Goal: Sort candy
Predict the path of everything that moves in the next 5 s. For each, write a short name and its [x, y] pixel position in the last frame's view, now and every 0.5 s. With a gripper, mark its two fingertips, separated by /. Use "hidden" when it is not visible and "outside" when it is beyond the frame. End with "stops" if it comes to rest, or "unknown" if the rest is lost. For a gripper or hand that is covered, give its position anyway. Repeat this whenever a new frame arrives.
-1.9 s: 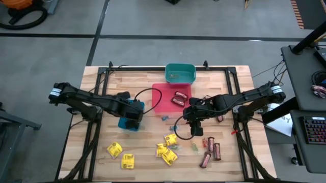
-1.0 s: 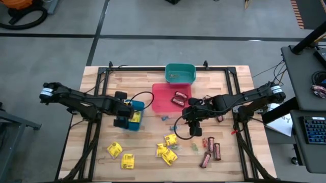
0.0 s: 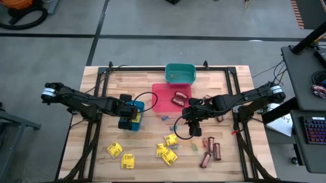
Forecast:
blue wrapped hard candy: [174, 128] [174, 128] [174, 128] [174, 128] [174, 128] [174, 128] [174, 128] [173, 126] [173, 118] [176, 88] [182, 73]
robot's left gripper: [132, 111]/[131, 114] [138, 117]/[138, 121] [140, 125]/[140, 128] [152, 129]/[152, 132] stops
robot's right gripper: [185, 123]/[185, 118] [185, 123]/[186, 118] [185, 132]/[185, 127] [182, 131]/[182, 126] [179, 133]/[178, 128] [176, 131]/[176, 126] [177, 129]/[177, 127] [177, 128]/[177, 128] [176, 118]/[176, 118] [180, 85]/[180, 85] [187, 74]/[187, 74]

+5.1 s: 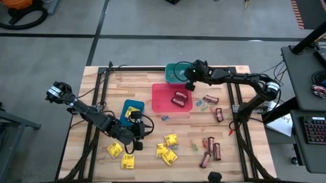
blue wrapped hard candy: [183, 73] hidden [185, 80] stops
yellow candy packet: [115, 149] [115, 149] [115, 149] [115, 149] hidden hidden hidden hidden hidden [134, 115] [135, 115]
robot's left gripper: [152, 128]/[152, 131] [152, 128]/[152, 131] [150, 131]/[150, 134] [130, 153]/[131, 155] [116, 154]/[117, 156] [114, 152]/[119, 156] [115, 151]/[119, 155] [117, 153]/[117, 153] [123, 148]/[123, 148] [133, 119]/[133, 119] [131, 113]/[131, 113]
robot's right gripper: [188, 74]/[188, 74] [186, 75]/[187, 73] [186, 78]/[188, 75] [186, 92]/[186, 89] [184, 95]/[185, 92] [184, 96]/[184, 93] [184, 96]/[184, 94] [184, 96]/[184, 94] [184, 97]/[184, 94] [184, 97]/[185, 95] [192, 102]/[193, 99]

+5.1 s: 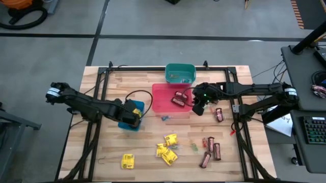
brown chocolate bar: [219, 115] [219, 115] [219, 115] [219, 115] [219, 115] [218, 114] [215, 114] hidden [190, 93] [180, 98] [174, 104]
robot's left gripper: [131, 113]/[131, 113] [130, 112]/[132, 114] [132, 114]/[134, 117] [144, 125]/[144, 128] stops
robot's right gripper: [192, 102]/[193, 100] [193, 102]/[194, 100] [203, 105]/[205, 103] [214, 109]/[218, 106] [220, 114]/[224, 112] [217, 116]/[221, 114] [215, 114]/[215, 114] [209, 108]/[209, 108] [193, 94]/[193, 94] [180, 92]/[180, 92] [180, 91]/[180, 91]

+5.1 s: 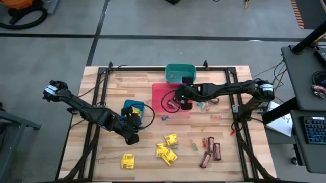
robot's left gripper: [142, 124]/[142, 127] [147, 124]/[147, 127] [156, 128]/[156, 131] [163, 129]/[164, 132] [164, 124]/[165, 126] [164, 121]/[165, 124] [163, 118]/[165, 124] [163, 118]/[165, 122] [163, 119]/[163, 119] [165, 122]/[165, 122] [167, 121]/[167, 121]
robot's right gripper: [180, 91]/[180, 91] [181, 91]/[181, 91] [185, 108]/[185, 108] [186, 118]/[186, 118] [186, 118]/[186, 118] [186, 118]/[186, 118] [187, 118]/[187, 118] [187, 118]/[187, 118] [187, 118]/[187, 118] [185, 120]/[185, 120] [177, 124]/[177, 120]

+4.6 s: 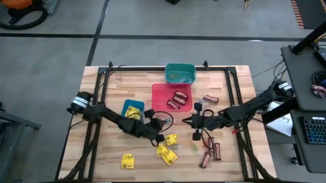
blue wrapped hard candy: [168, 120] [171, 120] [171, 120] [172, 115] [174, 94] [181, 76] [181, 76] [180, 79] stops
robot's left gripper: [166, 121]/[166, 121] [167, 121]/[167, 121] [168, 121]/[168, 121] [167, 120]/[168, 120] [158, 111]/[159, 115] [154, 110]/[155, 114] [154, 109]/[156, 113] [155, 113]/[156, 117] [152, 130]/[152, 135] [137, 149]/[137, 153] [125, 163]/[125, 167]
robot's right gripper: [182, 121]/[182, 121] [175, 124]/[176, 118] [174, 123]/[174, 118] [174, 119]/[174, 119] [176, 95]/[176, 95] [186, 70]/[186, 70] [185, 73]/[185, 73] [184, 73]/[186, 72] [182, 87]/[184, 84] [184, 110]/[185, 107] [185, 116]/[185, 113]

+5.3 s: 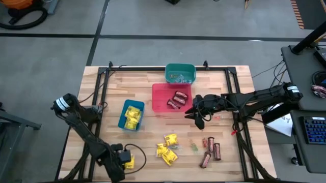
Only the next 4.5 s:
yellow candy packet: [128, 161] [128, 161] [128, 161] [128, 162] [131, 160] [133, 135] [133, 119] [133, 114] stops
robot's left gripper: [125, 164]/[125, 168] [125, 164]/[125, 168] [124, 163]/[125, 170] [125, 165]/[125, 167] [128, 163]/[128, 163] [129, 138]/[129, 138] [127, 116]/[127, 116] [128, 114]/[128, 114] [129, 113]/[129, 116] [143, 120]/[143, 123]
robot's right gripper: [185, 116]/[185, 113] [185, 116]/[185, 113] [185, 116]/[185, 113] [185, 116]/[186, 113] [186, 117]/[186, 114] [186, 117]/[186, 114] [186, 116]/[186, 113] [186, 116]/[186, 113] [186, 116]/[186, 113] [191, 120]/[192, 118]

